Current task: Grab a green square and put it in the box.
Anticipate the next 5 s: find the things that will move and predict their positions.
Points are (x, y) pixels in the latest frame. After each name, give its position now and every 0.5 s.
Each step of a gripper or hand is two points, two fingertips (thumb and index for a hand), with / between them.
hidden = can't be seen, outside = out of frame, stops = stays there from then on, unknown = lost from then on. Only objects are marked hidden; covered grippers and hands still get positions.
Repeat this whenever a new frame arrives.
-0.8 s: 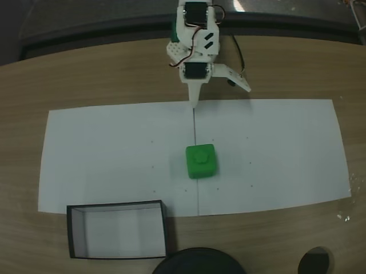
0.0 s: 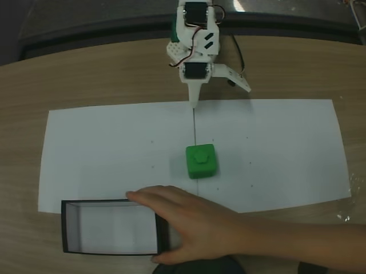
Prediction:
green square block: (201, 162) (202, 148) (203, 139) (202, 145) (202, 145) (202, 145) (202, 145) (202, 145) (182, 156) (148, 176) (114, 195)
white robot gripper: (194, 107)/(194, 104) (194, 107)/(194, 104) (194, 107)/(194, 104) (194, 107)/(194, 104) (194, 107)/(194, 104) (194, 107)/(194, 104) (193, 113)/(193, 110) (202, 141)/(200, 128) (182, 164)/(183, 147) (143, 183)/(148, 166) (103, 203)/(114, 184)
human hand: (153, 259)/(127, 195) (186, 200)/(167, 151) (225, 163)/(210, 128) (272, 204)/(256, 176) outside outside outside outside outside outside outside

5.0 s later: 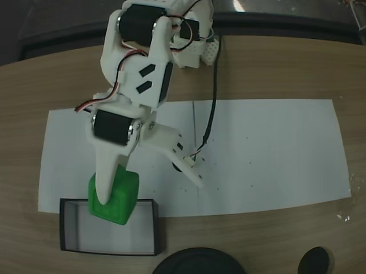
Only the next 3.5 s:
green square block: (114, 195) (104, 203) (95, 211) (85, 219) stops
white robot gripper: (103, 203)/(114, 184) outside outside outside outside (185, 60)/(186, 62) (185, 113)/(186, 109) (187, 110)/(188, 107)

